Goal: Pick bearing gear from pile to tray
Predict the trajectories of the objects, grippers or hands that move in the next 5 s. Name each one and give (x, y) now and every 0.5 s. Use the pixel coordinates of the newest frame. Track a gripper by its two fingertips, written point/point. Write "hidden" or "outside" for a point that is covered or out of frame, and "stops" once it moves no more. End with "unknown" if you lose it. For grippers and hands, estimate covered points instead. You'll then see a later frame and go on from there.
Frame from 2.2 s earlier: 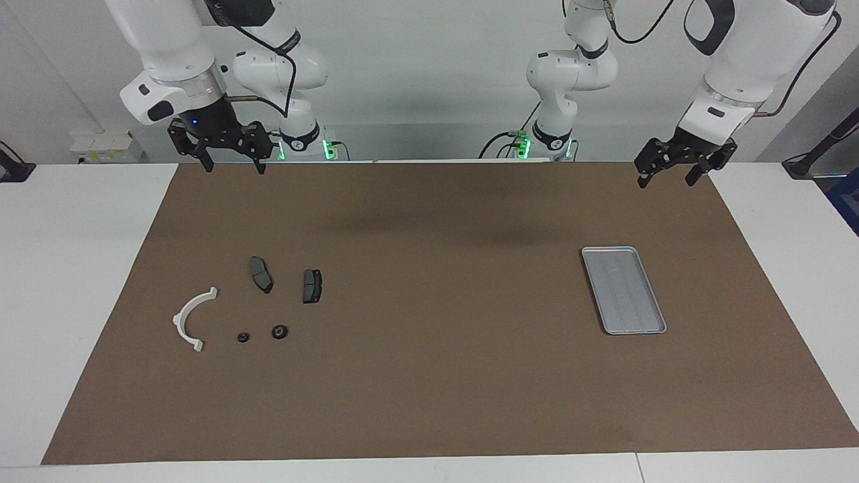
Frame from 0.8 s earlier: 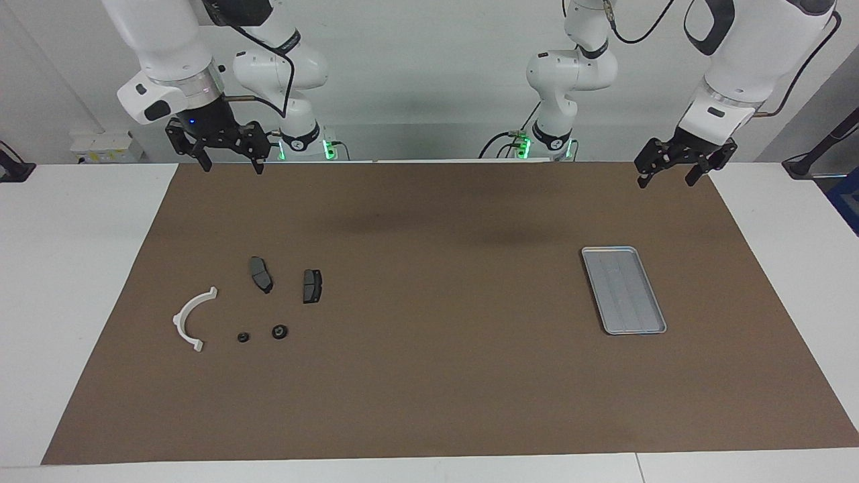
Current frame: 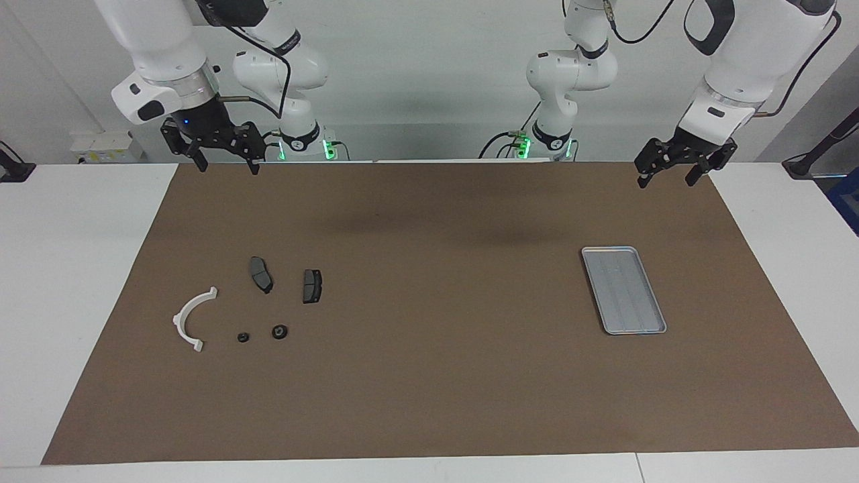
robot's right gripper: (207, 168)/(255, 171) (207, 168)/(254, 171) (207, 168)/(254, 171) (207, 167)/(255, 170) (207, 167)/(255, 170) (207, 167)/(254, 170) (206, 167)/(254, 170) (207, 174)/(255, 176) (218, 205)/(264, 207) (242, 272)/(281, 279) (257, 302)/(291, 314)

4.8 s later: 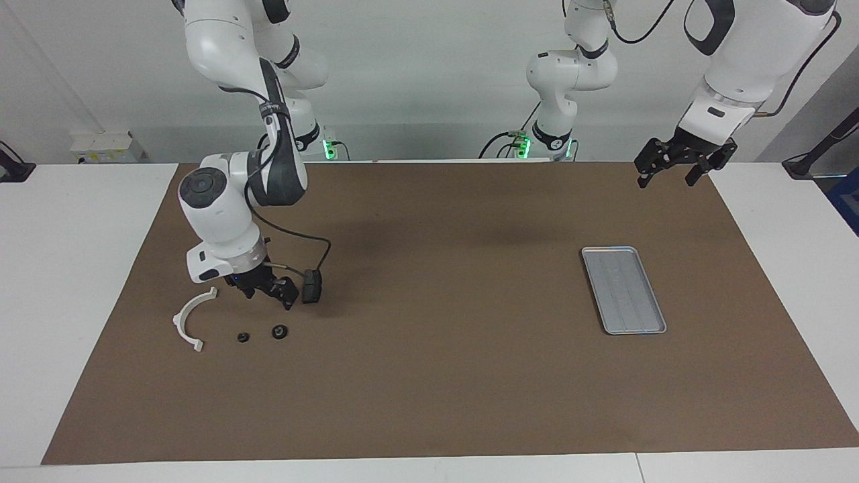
larger black bearing gear: (279, 331) (279, 331) (279, 331) (279, 331) (279, 331) (280, 333) (280, 329) (284, 306) (317, 265) (381, 235) (436, 223)
robot's right gripper: (253, 295)/(288, 306) (261, 309)/(295, 321) (263, 322)/(297, 335) (263, 327)/(293, 339) (266, 327)/(293, 340) (274, 333)/(286, 338) (273, 327)/(285, 333) (262, 306)/(276, 311) (288, 260)/(303, 266) (374, 228)/(387, 236) (431, 213)/(441, 221)

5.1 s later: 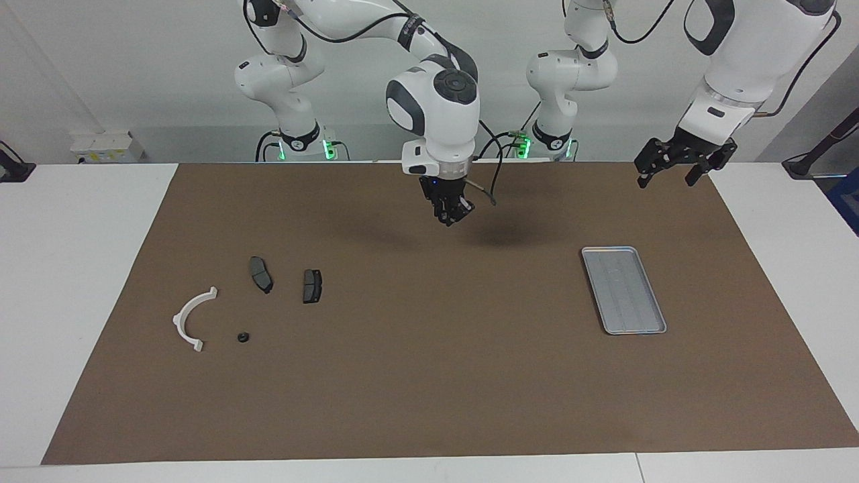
larger black bearing gear: (448, 221) (451, 236) (456, 250) stops
robot's left gripper: (644, 184)/(688, 182) (645, 184)/(689, 182) (644, 185)/(688, 183) (642, 185)/(686, 184) (645, 175)/(691, 193) (666, 170)/(708, 195) (623, 188)/(669, 193) (563, 201)/(605, 198) (516, 213)/(554, 207) (475, 236)/(511, 229) (457, 253)/(492, 246)
robot's right gripper: (438, 215)/(448, 223) (444, 234)/(454, 242) (449, 247)/(459, 255) (450, 250)/(459, 257) (443, 245)/(461, 260) (419, 242)/(445, 265) (355, 241)/(391, 258) (268, 266)/(311, 273) (216, 290)/(257, 298) (218, 319)/(255, 330) (226, 329)/(259, 343)

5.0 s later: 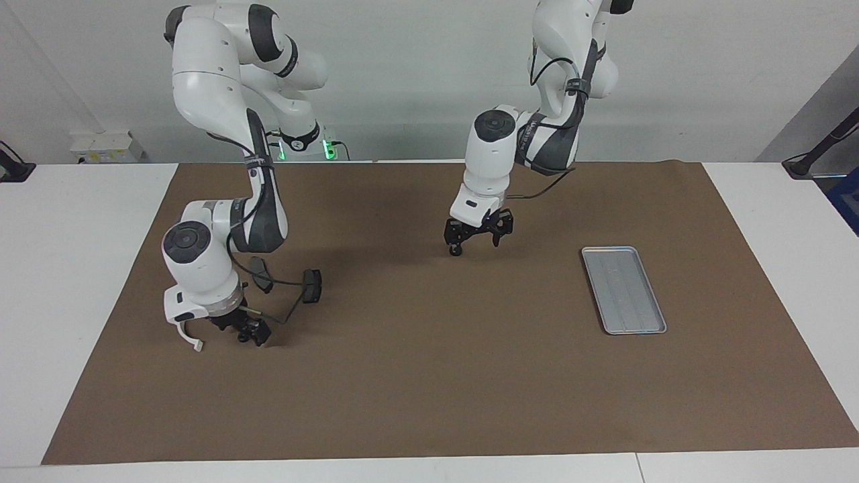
larger black bearing gear: (455, 250) (455, 250) (455, 250) (455, 250) (455, 250) (455, 250) (455, 250) (460, 252) (493, 264) (566, 278) (601, 272)
smaller black bearing gear: (243, 337) (243, 337) (243, 337) (243, 337) (245, 338) (245, 330) (235, 304) (235, 278) (259, 255) (303, 233) (361, 217)
robot's left gripper: (458, 253)/(492, 246) (447, 251)/(481, 245) (440, 248)/(474, 242) (441, 251)/(473, 246) (436, 249)/(468, 245) (436, 250)/(468, 246) (440, 251)/(464, 248) (446, 251)/(458, 249) (490, 269)/(503, 267) (561, 278)/(574, 275) (605, 269)/(618, 268)
robot's right gripper: (226, 329)/(259, 343) (228, 331)/(258, 344) (234, 335)/(255, 344) (240, 338)/(249, 342) (240, 338)/(249, 342) (240, 327)/(249, 330) (227, 302)/(237, 305) (225, 277)/(235, 280) (244, 250)/(255, 253) (300, 228)/(310, 232) (369, 209)/(379, 214)

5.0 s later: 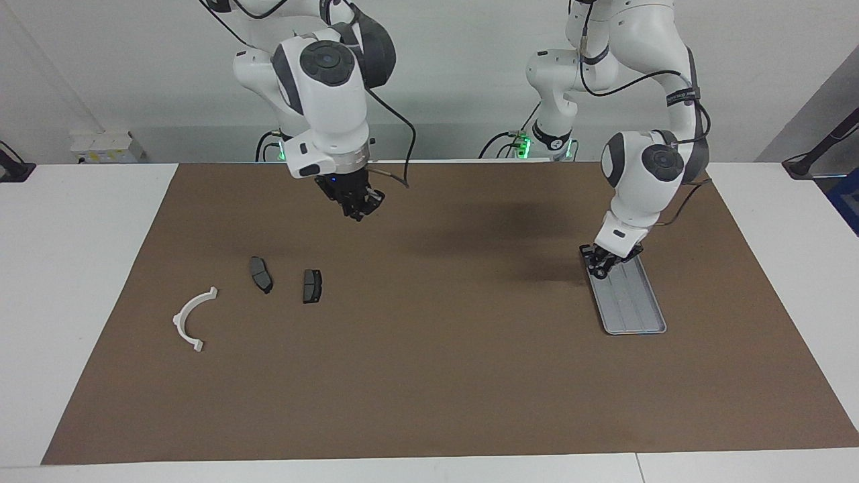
larger black bearing gear: (600, 272) (627, 266) (620, 264) (615, 268) stops
smaller black bearing gear: (358, 217) (431, 214) (436, 225) (437, 238) stops
robot's left gripper: (604, 270)/(617, 268) (620, 265)/(633, 264) (613, 263)/(626, 263) (607, 267)/(620, 266) (605, 269)/(618, 269) (605, 270)/(618, 270) (602, 271)/(629, 271) (607, 267)/(644, 266) (550, 268)/(586, 261) (490, 253)/(525, 245) (444, 246)/(478, 239)
robot's right gripper: (367, 210)/(377, 214) (422, 211)/(430, 215) (430, 223)/(438, 227) (431, 236)/(439, 240) (434, 244)/(441, 248) (430, 242)/(445, 251) (419, 243)/(447, 262) (384, 256)/(420, 269) (330, 267)/(372, 272) (291, 273)/(337, 267) (253, 246)/(302, 238)

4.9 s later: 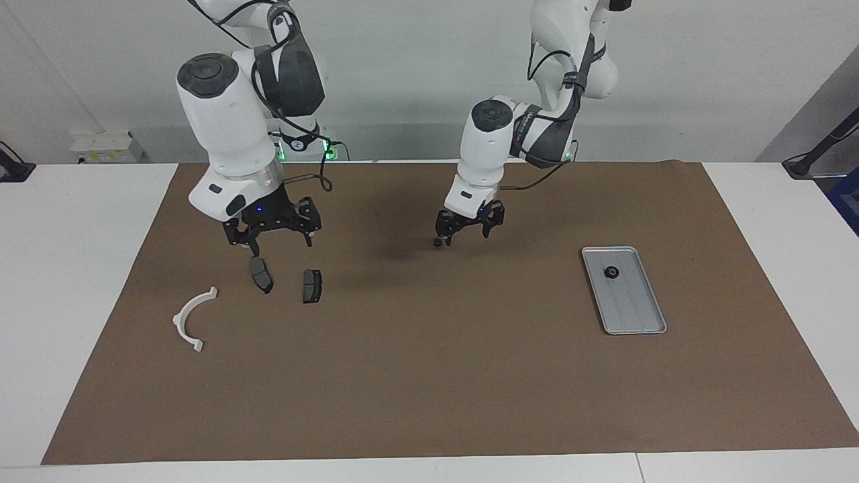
smaller black bearing gear: (438, 243) (438, 243) (438, 243) (438, 243) (438, 243) (438, 243) (447, 246) (518, 261) (586, 275) (610, 285) (623, 291)
robot's left gripper: (448, 244)/(482, 237) (433, 255)/(466, 249) (424, 245)/(456, 240) (424, 246)/(456, 241) (417, 242)/(449, 238) (423, 245)/(450, 242) (437, 248)/(445, 246) (479, 260)/(488, 259) (599, 276)/(609, 276) (625, 284)/(635, 284) (617, 292)/(627, 293)
robot's right gripper: (259, 252)/(308, 243) (237, 214)/(287, 208) (222, 184)/(273, 181) (218, 179)/(268, 176) (220, 179)/(269, 177) (214, 179)/(263, 178) (211, 180)/(260, 179) stops

